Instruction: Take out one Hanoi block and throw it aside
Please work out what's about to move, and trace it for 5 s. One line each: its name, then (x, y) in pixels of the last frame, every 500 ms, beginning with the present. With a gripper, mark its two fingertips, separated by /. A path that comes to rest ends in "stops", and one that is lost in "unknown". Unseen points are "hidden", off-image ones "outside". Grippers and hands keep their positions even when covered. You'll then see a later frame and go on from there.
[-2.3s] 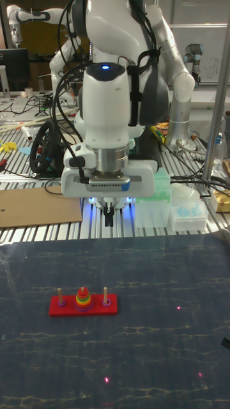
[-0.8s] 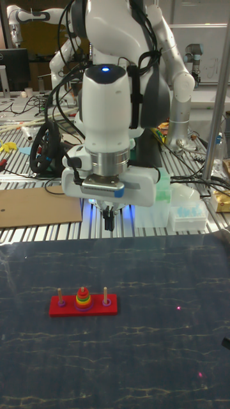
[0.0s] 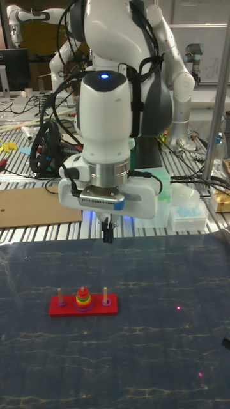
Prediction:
robot gripper: (106, 242)/(111, 243) (106, 242)/(110, 243) (105, 244)/(110, 245) (105, 249)/(110, 250) (105, 252)/(110, 252) (105, 252)/(110, 253) (104, 254)/(109, 255) (103, 256)/(108, 257) (102, 260)/(106, 260) (99, 272)/(103, 273) (95, 284)/(100, 285)

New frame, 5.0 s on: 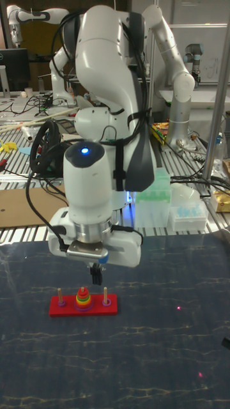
robot gripper: (95, 284)/(100, 285) (94, 285)/(98, 286) (93, 287)/(97, 288) (91, 287)/(95, 289) (88, 285)/(93, 287) (82, 284)/(86, 285) (79, 284)/(83, 285) (80, 284)/(84, 285) (80, 286)/(84, 286) (80, 287)/(84, 288) (77, 286)/(87, 288)

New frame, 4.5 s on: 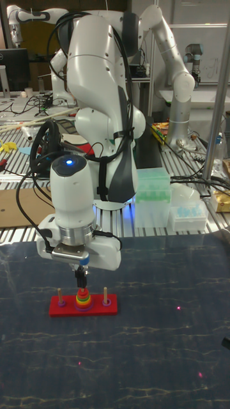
robot gripper: (80, 287)/(84, 288) (77, 286)/(87, 288) (74, 285)/(90, 289) (70, 285)/(93, 290) (67, 284)/(97, 290) (65, 284)/(98, 292) (65, 286)/(98, 293) (65, 287)/(98, 295) (65, 288)/(98, 296) (65, 289)/(98, 296) (70, 290)/(93, 295)

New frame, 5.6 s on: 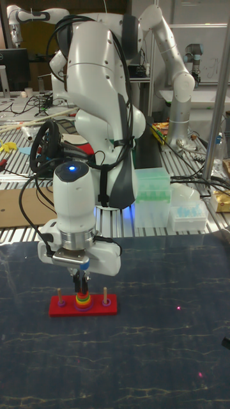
robot gripper: (78, 292)/(85, 293) (78, 292)/(84, 293) (77, 292)/(86, 294) (74, 291)/(89, 294) (70, 290)/(93, 295) (68, 290)/(96, 297) (65, 291)/(98, 299) (65, 291)/(98, 298) (66, 290)/(98, 298) (70, 292)/(94, 297) (75, 293)/(89, 296)

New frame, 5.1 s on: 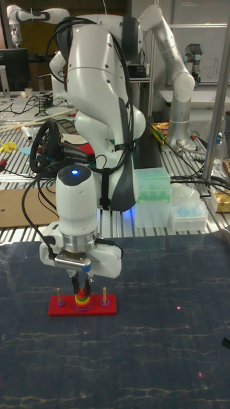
small red ring: (82, 292) (82, 292) (81, 289) (81, 286) (81, 283) (82, 281) (89, 279) (95, 280) (100, 284) (105, 288) (105, 287)
robot gripper: (76, 293)/(88, 296) (77, 293)/(87, 295) (76, 291)/(87, 293) (76, 288)/(87, 290) (76, 285)/(87, 287) (77, 283)/(88, 285) (85, 280)/(95, 283) (91, 281)/(101, 284) (95, 285)/(106, 288) (100, 288)/(110, 292) (100, 288)/(110, 292)

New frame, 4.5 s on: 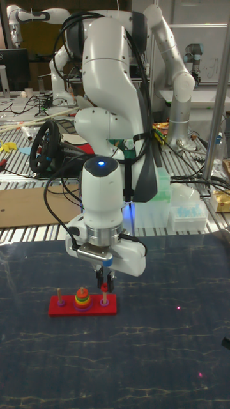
small red ring: (105, 288) (105, 287) (105, 287) (105, 287) (105, 286) (104, 286) (103, 287) (103, 287) (101, 285) (92, 284) (78, 283)
robot gripper: (100, 288)/(110, 292) (100, 288)/(110, 292) (100, 288)/(111, 292) (100, 288)/(111, 291) (100, 287)/(110, 291) (99, 288)/(110, 291) (98, 288)/(109, 291) (98, 288)/(109, 291) (95, 287)/(112, 292) (91, 285)/(116, 293) (88, 284)/(120, 295)

